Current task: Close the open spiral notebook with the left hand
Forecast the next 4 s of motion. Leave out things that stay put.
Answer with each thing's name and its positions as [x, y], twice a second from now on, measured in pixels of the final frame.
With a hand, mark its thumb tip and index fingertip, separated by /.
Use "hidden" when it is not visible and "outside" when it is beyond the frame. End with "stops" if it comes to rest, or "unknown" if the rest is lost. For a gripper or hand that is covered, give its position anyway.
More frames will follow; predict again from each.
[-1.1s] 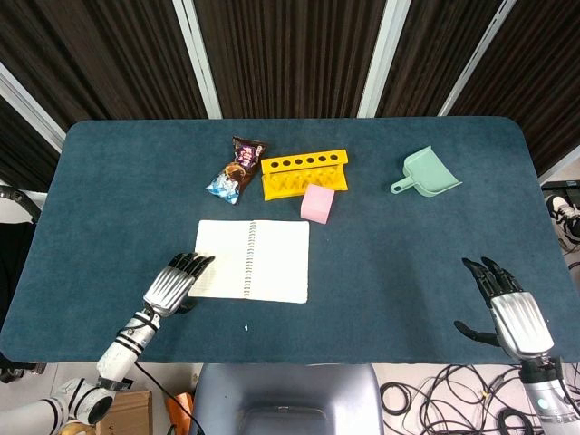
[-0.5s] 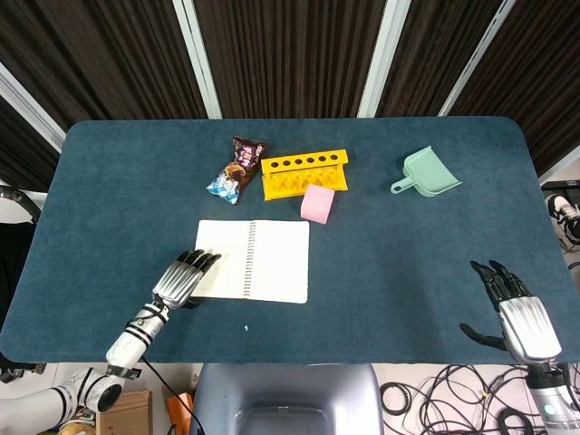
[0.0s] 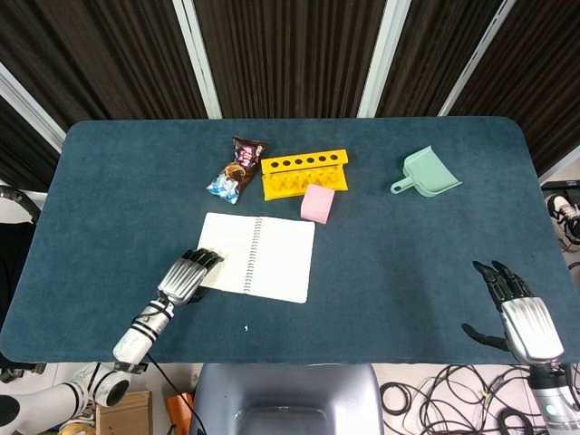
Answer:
spiral notebook with brown cover: [255, 257] [255, 256] [250, 258] [243, 265] [263, 269] [264, 271] stops
left robot hand: [206, 290]/[224, 259] [217, 282]/[229, 258] [218, 276]/[227, 264] [220, 285]/[230, 279] [260, 290]/[277, 290] [280, 282]/[308, 262] [271, 279]/[291, 247] [259, 280]/[272, 254] [263, 277]/[275, 249]

